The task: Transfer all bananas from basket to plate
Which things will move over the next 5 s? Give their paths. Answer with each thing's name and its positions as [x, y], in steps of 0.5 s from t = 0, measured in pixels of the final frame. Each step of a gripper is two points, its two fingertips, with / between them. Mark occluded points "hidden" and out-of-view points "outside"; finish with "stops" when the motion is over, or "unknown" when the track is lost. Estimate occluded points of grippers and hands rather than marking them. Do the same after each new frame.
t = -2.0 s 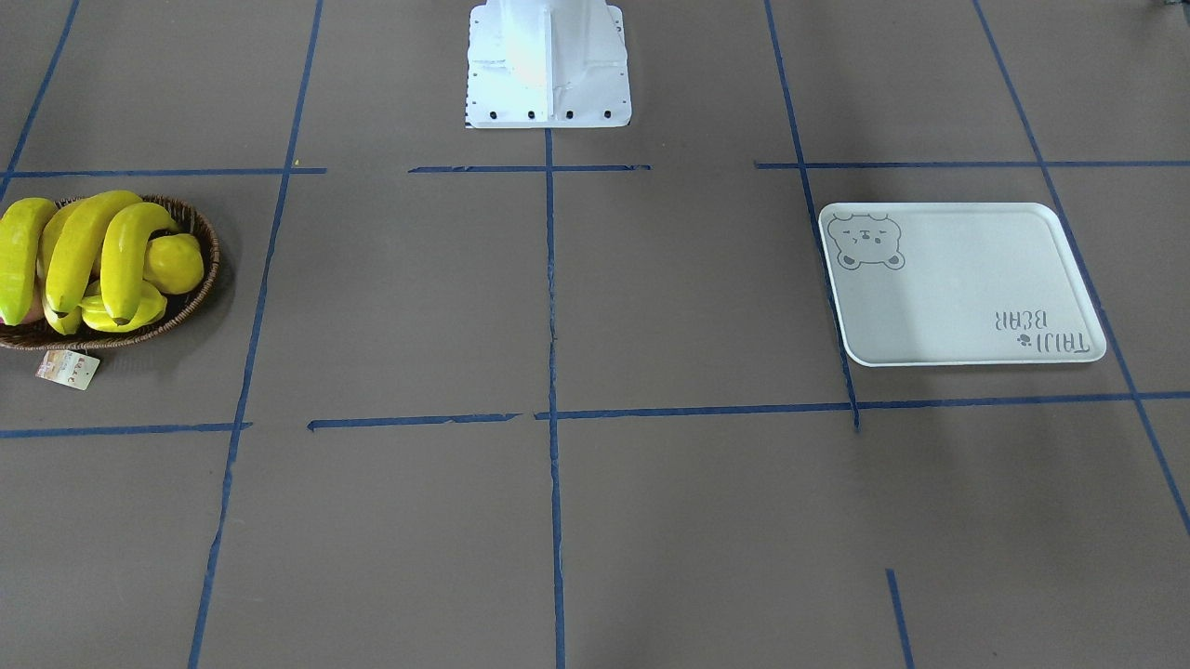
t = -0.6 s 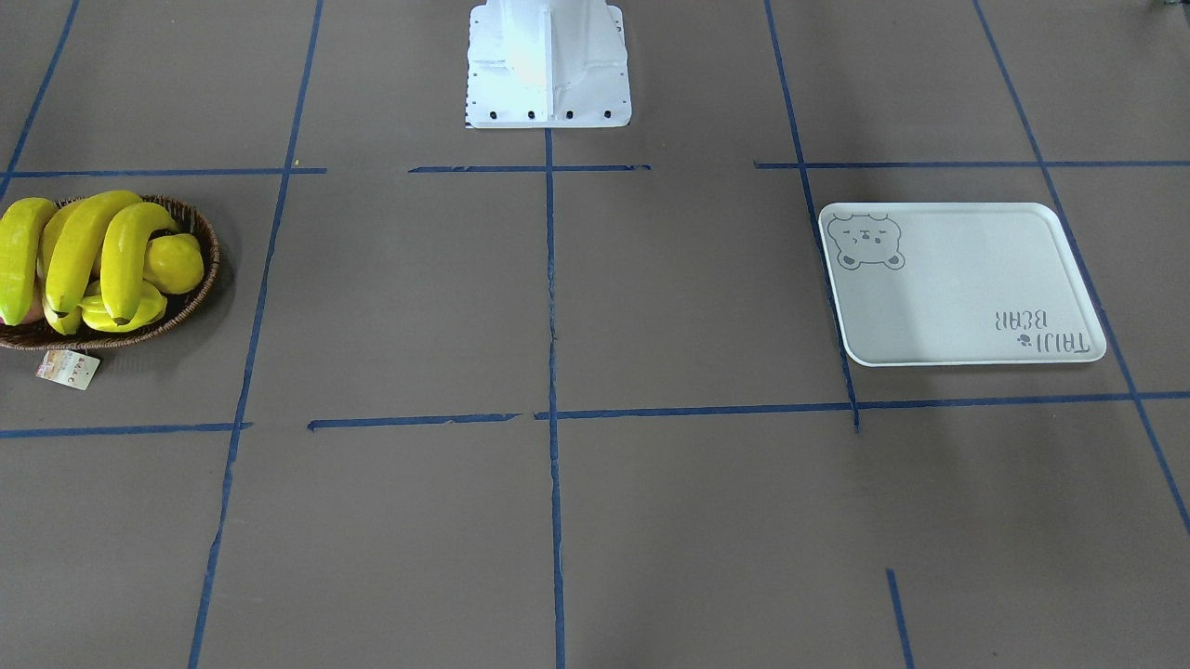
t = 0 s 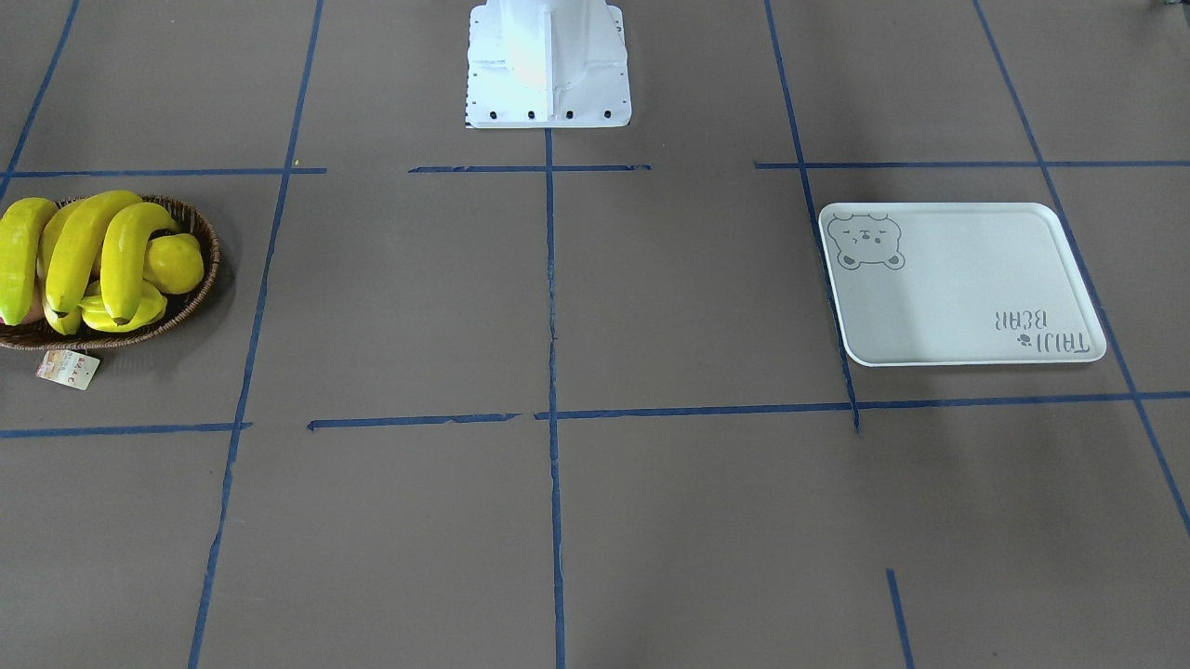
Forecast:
robot's right gripper: outside outside outside outside outside outside outside outside [25, 207]/outside [48, 219]/outside [42, 217]/outside

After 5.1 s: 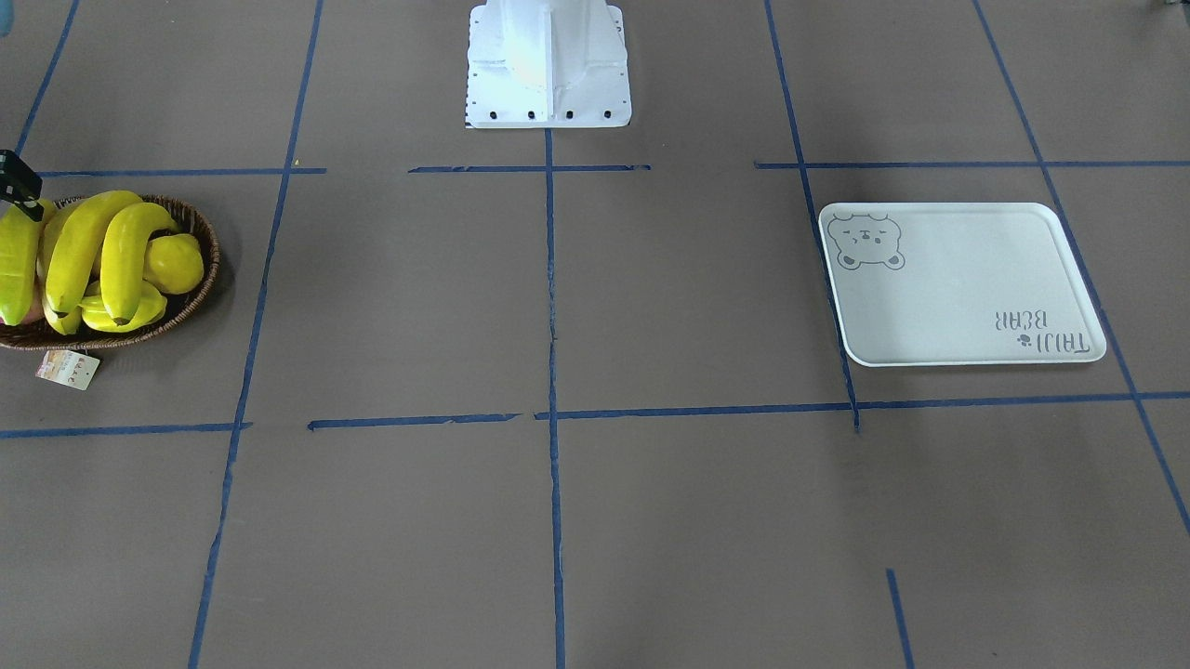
greenish-yellow banana: [19, 256] [18, 261] [17, 265] [12, 246] [36, 218] [129, 230] [223, 243] [332, 224] [445, 197] [558, 170] [573, 167]
robot's left gripper: outside outside outside outside outside outside outside outside/[1176, 267] [1072, 300]/[1025, 291] [871, 271]/[831, 257] [693, 206]/[653, 188]
robot's right gripper: [41, 216]/outside [50, 216]/outside [51, 221]/[4, 226] [31, 223]/[2, 226] outside [37, 206]/[7, 215] [235, 188]/[207, 199] [406, 186]/[381, 196] [529, 152]/[507, 164] [578, 121]/[556, 135] [601, 117]/[579, 132]

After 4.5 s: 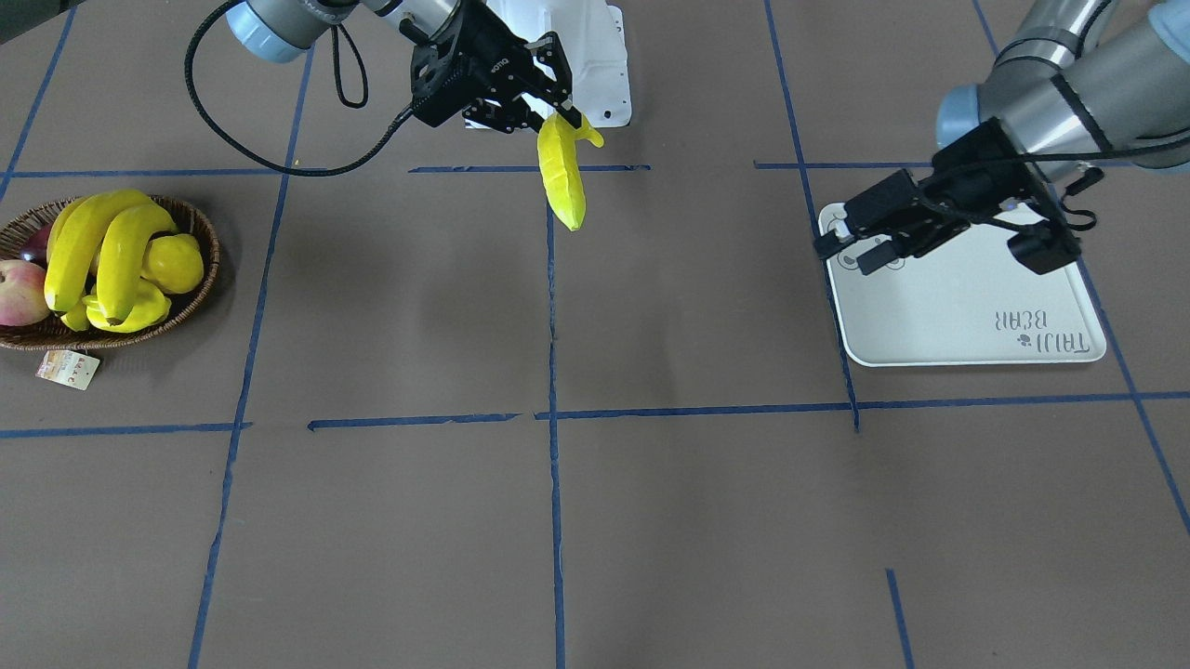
greenish-yellow banana: [562, 169] [573, 167] [584, 165] [596, 164] [617, 179] [639, 196] [675, 214] [869, 240] [952, 244] [1029, 246] [1046, 257]
robot's left gripper: [865, 270]/[826, 255] [689, 204]/[649, 186] [602, 179]/[560, 160] [595, 183]/[556, 167] [582, 179]/[564, 172] [586, 184]/[570, 177] [660, 244]/[643, 242] [860, 275]/[842, 276] [1000, 256]/[982, 261] [1048, 269]/[1029, 276] [1051, 287]/[1031, 292]
robot's right gripper: [579, 121]/[557, 135] [602, 117]/[580, 132] [612, 112]/[590, 127] [612, 111]/[590, 126] [614, 108]/[588, 125] [625, 83]/[568, 123] [606, 82]/[548, 123] [544, 126]/[481, 157] [504, 155]/[438, 174] [479, 168]/[414, 183] [478, 167]/[413, 182]

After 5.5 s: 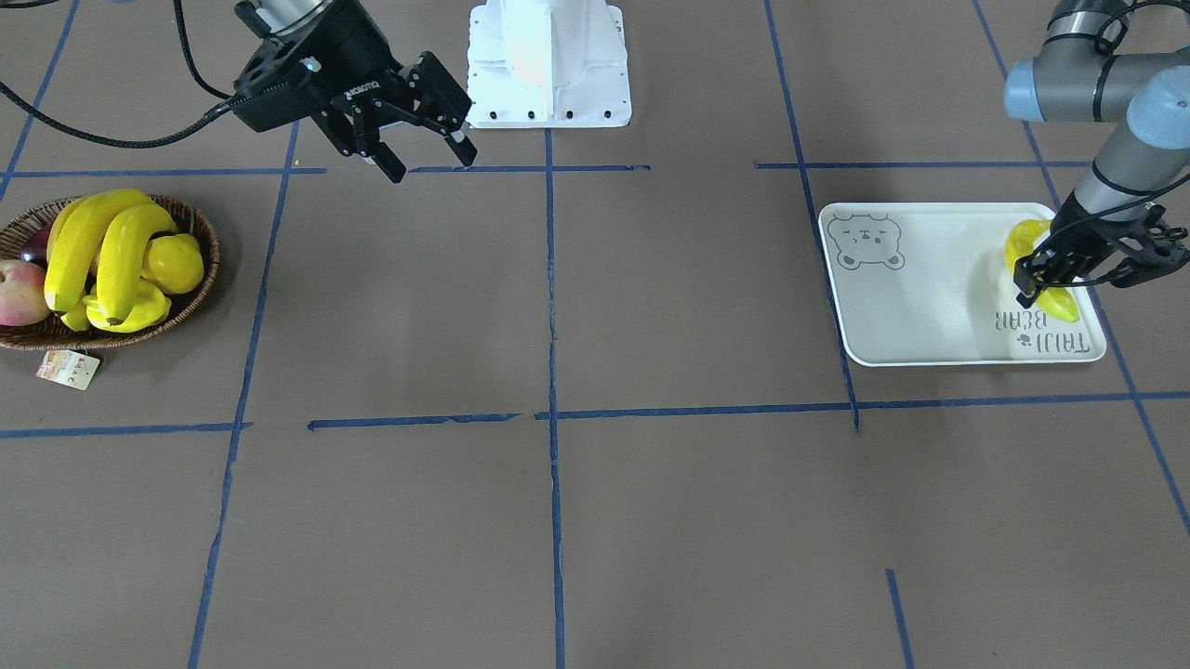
dark-tipped yellow banana: [125, 255] [125, 255] [125, 255] [125, 255] [125, 255] [125, 255] [125, 255] [128, 255] [130, 255] [156, 241] [187, 224]
robot's left gripper: [1040, 297]/[1021, 303] [1057, 288]/[1006, 302] [1066, 273]/[1014, 285] [1060, 273]/[1007, 285] [1057, 277]/[1004, 288] stops
robot's right gripper: [472, 160]/[407, 176] [453, 162]/[389, 177] [335, 175]/[268, 187] [224, 177]/[152, 182] [179, 192]/[105, 195] [168, 211]/[108, 214] [166, 218]/[107, 221] [167, 228]/[110, 230] [159, 230]/[123, 231] [153, 213]/[123, 215] [192, 187]/[165, 193]

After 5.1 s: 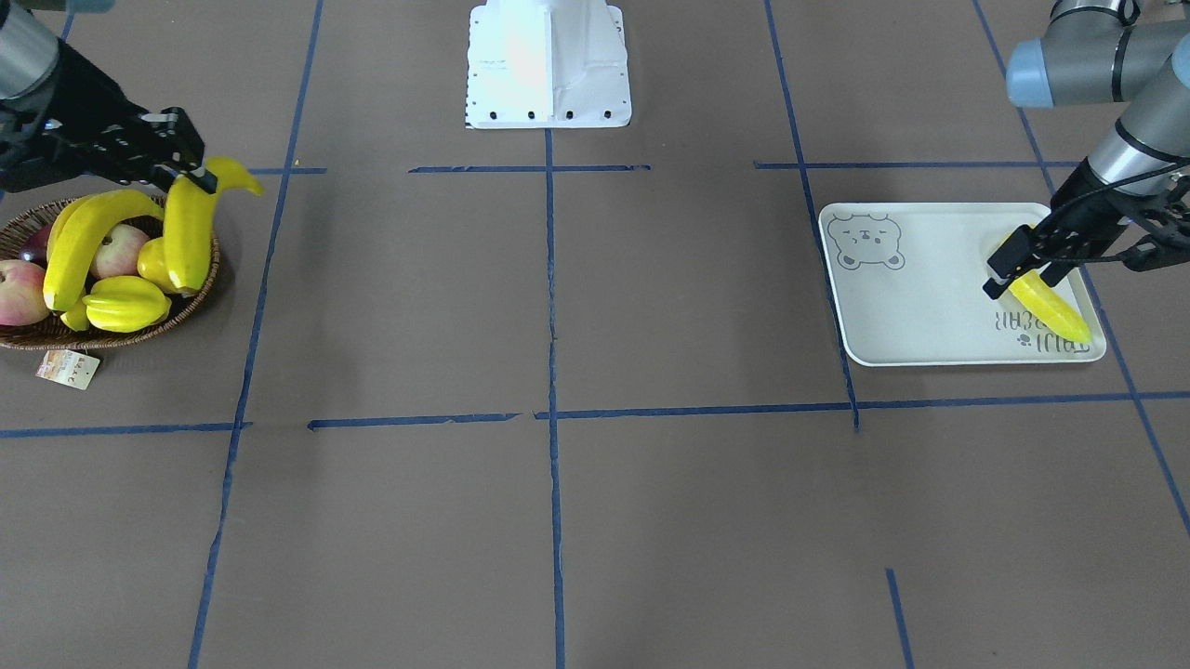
dark-tipped yellow banana: [191, 221] [306, 198] [420, 176] [535, 153] [554, 149] [558, 150] [561, 149] [576, 159] [646, 210] [786, 225] [926, 241]
robot's left gripper: [1044, 283]/[991, 294] [920, 298]/[873, 306] [741, 263]/[698, 262] [622, 212]/[577, 202] [585, 188]/[539, 174] [575, 180]/[533, 167] [558, 178]/[540, 172] [562, 182]/[543, 176] [650, 249]/[632, 250] [838, 277]/[819, 282] [948, 273]/[928, 280]
robot's right gripper: [220, 187]/[193, 194] [419, 167]/[393, 177] [520, 131]/[494, 142] [560, 114]/[534, 128] [569, 109]/[542, 123] [570, 108]/[544, 122] [570, 108]/[542, 122] [584, 86]/[520, 120] [576, 79]/[511, 115] [549, 105]/[482, 138] [535, 121]/[467, 150]

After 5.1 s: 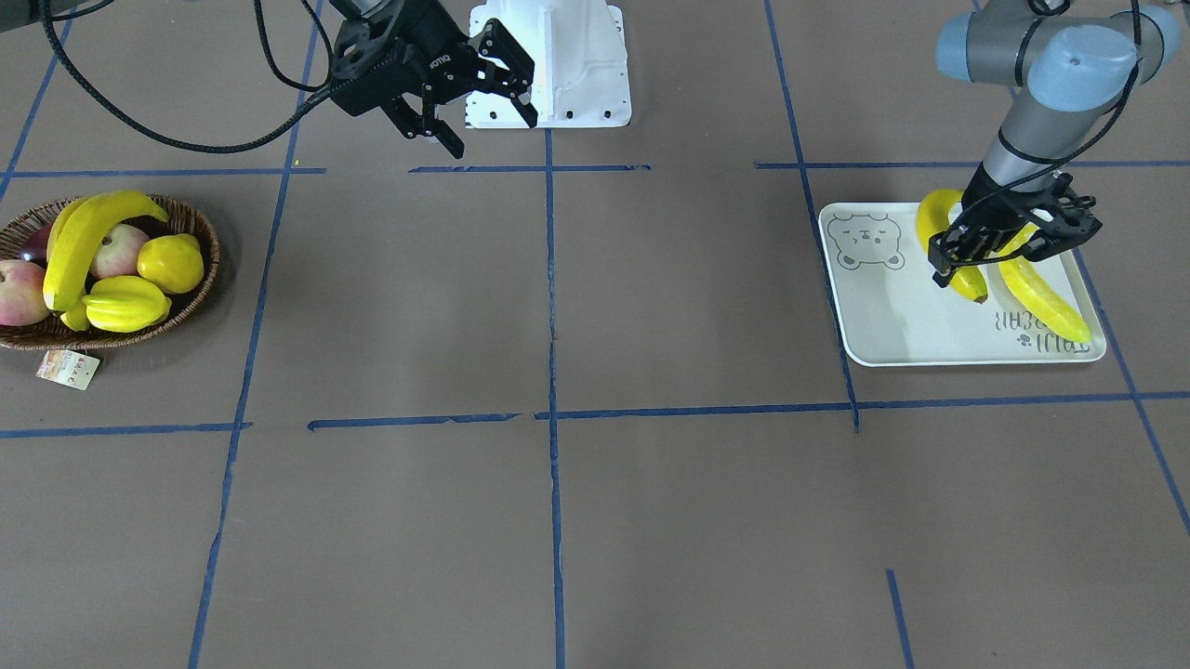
dark-tipped yellow banana: [948, 243] [963, 266] [970, 276] stops
robot's left gripper: [956, 274]/[937, 282] [981, 284]/[961, 292] [1004, 280]/[952, 297] [982, 264]/[926, 277] [958, 267]/[903, 281] [905, 271]/[853, 286] [821, 262]/[770, 276] [800, 261]/[749, 274] stops
robot's right gripper: [534, 122]/[467, 151] [533, 124]/[466, 152] [528, 127]/[461, 155] [452, 157]/[384, 177] [291, 147]/[222, 161] [182, 148]/[112, 160] [144, 181]/[76, 182] [128, 203]/[60, 199] [127, 208]/[60, 202] [127, 212]/[83, 209] [100, 202]/[76, 201]

